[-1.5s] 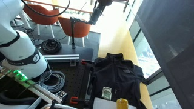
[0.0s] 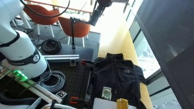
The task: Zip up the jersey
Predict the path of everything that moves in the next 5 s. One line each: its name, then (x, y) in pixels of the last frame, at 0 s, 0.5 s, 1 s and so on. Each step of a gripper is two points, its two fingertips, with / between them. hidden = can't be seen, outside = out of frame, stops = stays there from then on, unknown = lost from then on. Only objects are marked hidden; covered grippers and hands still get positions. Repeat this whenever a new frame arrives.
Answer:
gripper: (94, 26)/(99, 17) (97, 36)/(101, 26) (105, 50)/(108, 40) (112, 63)/(114, 52) (117, 75)/(117, 63) (119, 84)/(118, 72) (117, 90)/(116, 77) (117, 95)/(116, 83) (119, 97)/(117, 85) (120, 95)/(118, 83) (117, 94)/(115, 82)

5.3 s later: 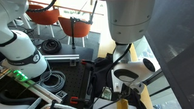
black jersey zipper pull: hidden hidden hidden hidden hidden hidden (117, 69) (116, 62) (116, 58) (115, 57) (115, 55)
gripper: (118, 95)/(116, 84) (118, 96)/(116, 86) (116, 93)/(116, 91) (116, 92)/(116, 92) (117, 88)/(117, 87) (116, 79)/(116, 78) (116, 70)/(116, 70) (117, 62)/(117, 62) (117, 59)/(116, 59) (115, 57)/(115, 57) (115, 57)/(115, 57)

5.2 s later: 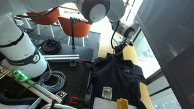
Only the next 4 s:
gripper: (115, 57)/(115, 57) (115, 57)/(115, 56) (119, 56)/(116, 52) (123, 56)/(120, 50) (127, 58)/(124, 52) (127, 60)/(124, 52) (124, 62)/(121, 53) (127, 62)/(123, 52) (131, 58)/(126, 48)

